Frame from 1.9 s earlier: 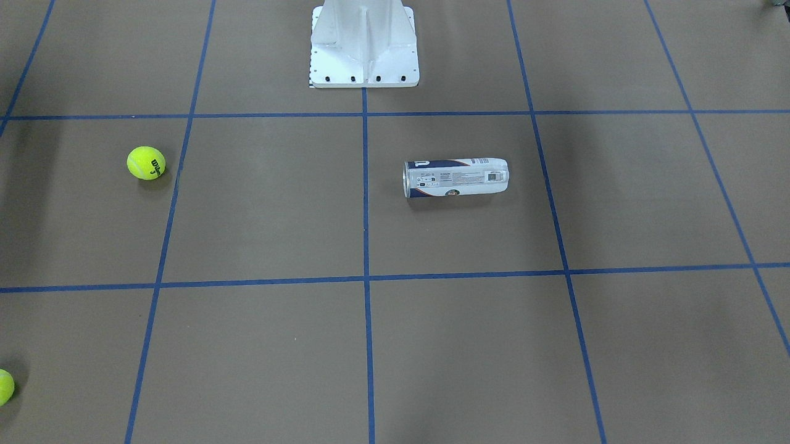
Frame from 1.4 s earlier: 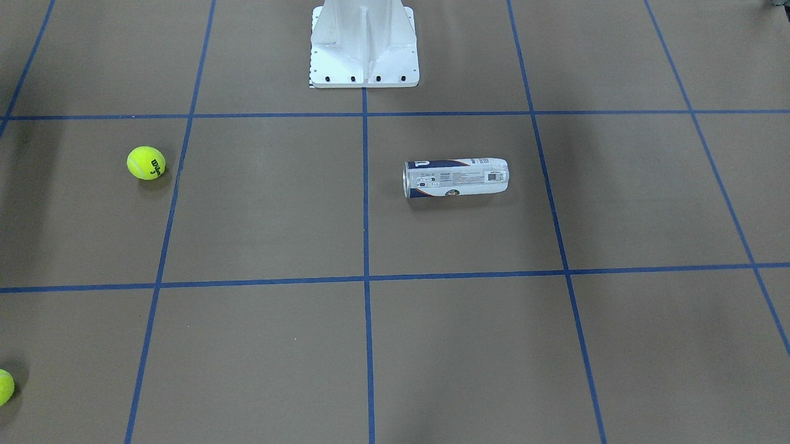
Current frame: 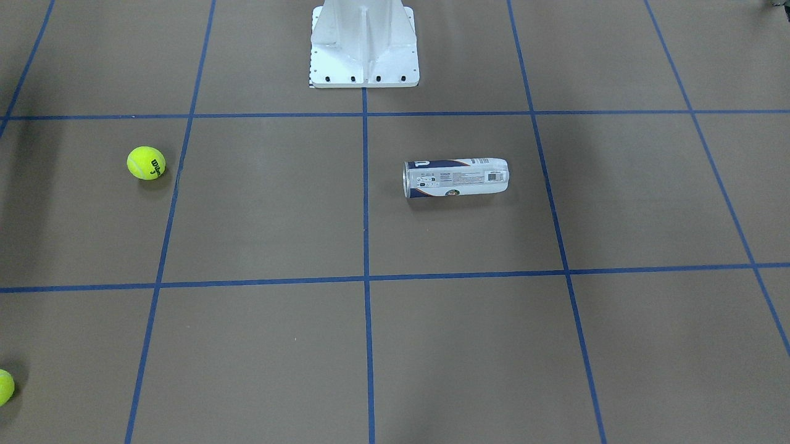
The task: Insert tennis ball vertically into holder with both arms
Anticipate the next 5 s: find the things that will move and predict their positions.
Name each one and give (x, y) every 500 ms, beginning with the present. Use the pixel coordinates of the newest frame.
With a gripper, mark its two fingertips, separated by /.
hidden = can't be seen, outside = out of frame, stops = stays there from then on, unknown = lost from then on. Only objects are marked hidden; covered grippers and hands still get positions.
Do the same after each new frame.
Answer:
robot's left gripper: outside outside/(788, 207) (690, 262)/(634, 218) (523, 240)/(494, 196) (452, 212)/(442, 172) (424, 196)/(419, 160) (418, 190)/(413, 154) (414, 188)/(409, 153) (409, 190)/(403, 156) stops

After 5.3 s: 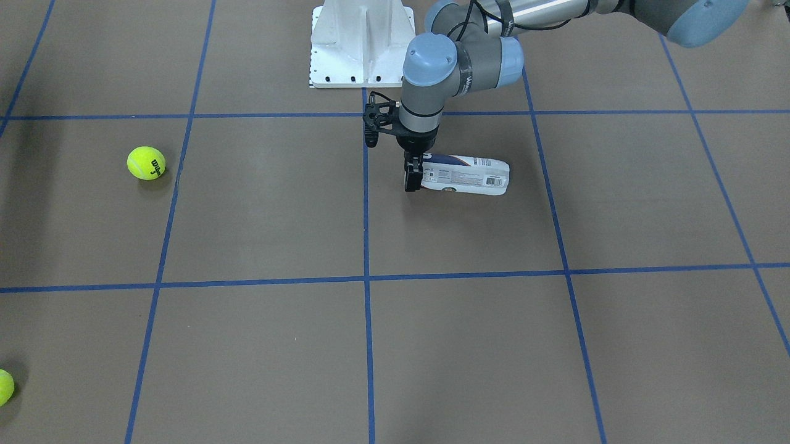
white tennis ball can: (459, 174) (457, 173) (445, 169) (411, 158) (378, 147) (355, 148) (360, 180) (364, 211) (365, 218) stops
robot's left gripper: (406, 193)/(405, 162) (406, 193)/(405, 165) (396, 183)/(395, 155) (364, 156)/(357, 127) (326, 127)/(312, 93) (327, 140)/(304, 102) (348, 193)/(316, 154) (366, 222)/(336, 185) stops
robot's right gripper: outside outside outside outside outside outside outside outside (53, 170)/outside (123, 155)/(73, 149) (149, 150)/(102, 147)

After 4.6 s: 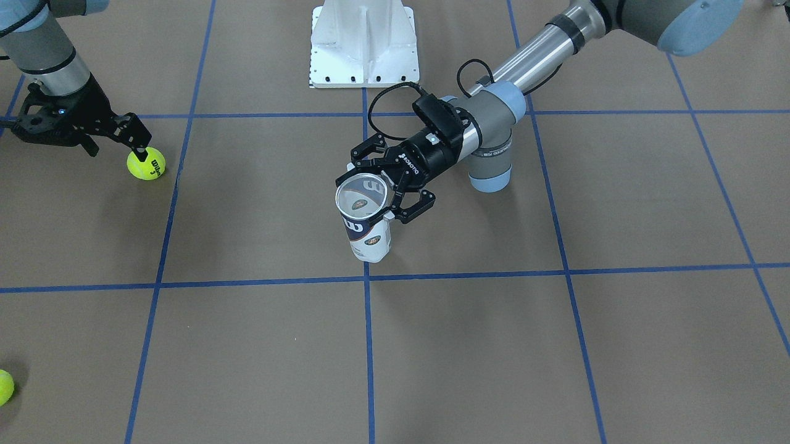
yellow tennis ball: (146, 163) (146, 163) (146, 163) (148, 165) (151, 167) (180, 165) (229, 159) (279, 155) (318, 161) (358, 168) (364, 178)
robot's right gripper: (128, 152)/(79, 147) (150, 152)/(103, 149) (149, 161)/(103, 157) (148, 160)/(115, 158) (144, 158)/(111, 157) (186, 164)/(148, 161) (236, 146)/(193, 143) (305, 150)/(259, 146) (376, 168)/(331, 162) (390, 169)/(345, 162) (398, 164)/(337, 155)

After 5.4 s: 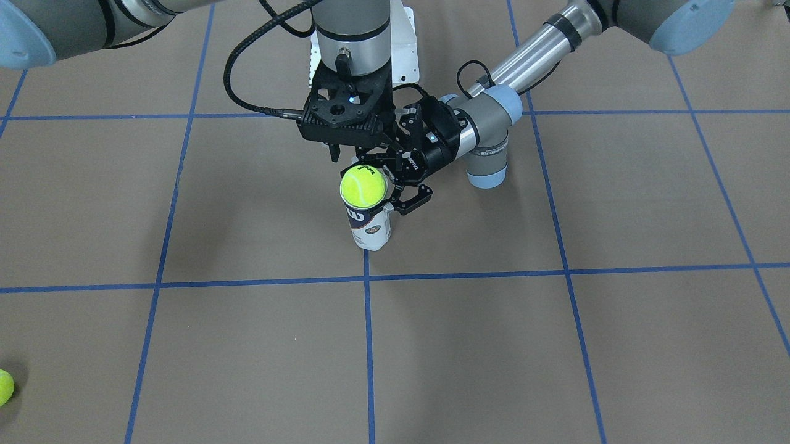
yellow tennis ball: (0, 387) (0, 387) (0, 387) (0, 387) (0, 387) (0, 388) (0, 389) (0, 390) (40, 356) (121, 286) (201, 217)
robot's right gripper: (399, 162)/(337, 154) (341, 186)/(275, 181) (167, 246)/(88, 251) (44, 307)/outside outside outside outside outside outside (81, 339)/(34, 344) (209, 218)/(165, 219)

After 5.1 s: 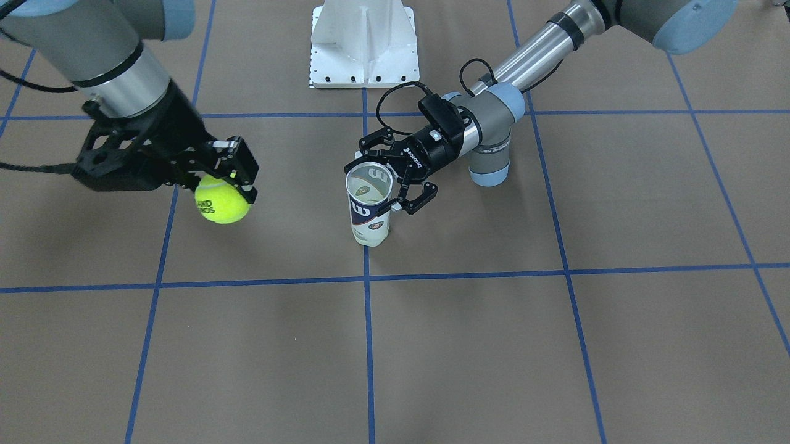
yellow tennis ball: (223, 197) (275, 186) (326, 174) (366, 171) (369, 199) stops
robot's left gripper: (374, 213)/(343, 173) (374, 213)/(343, 173) (373, 213)/(343, 173) (374, 213)/(343, 173) (373, 213)/(342, 173) (369, 204)/(338, 162) (375, 197)/(341, 152) (445, 225)/(403, 183) (581, 268)/(525, 228) (757, 298)/(690, 254) outside
robot's right gripper: (244, 194)/(201, 194) (352, 149)/(308, 146) (391, 151)/(347, 147) (399, 150)/(338, 145) (398, 149)/(338, 144) (375, 161)/(312, 158) (238, 205)/(166, 208) (8, 242)/outside outside outside outside

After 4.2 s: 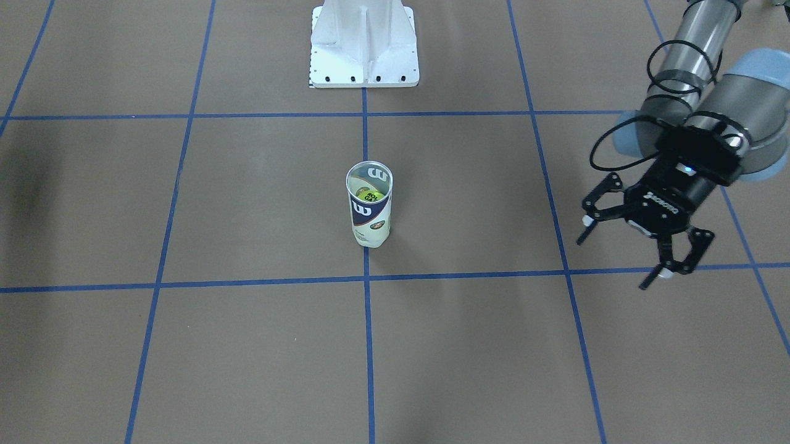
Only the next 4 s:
robot's left gripper: (638, 286)/(578, 245) outside/(745, 251) outside outside outside outside outside outside outside

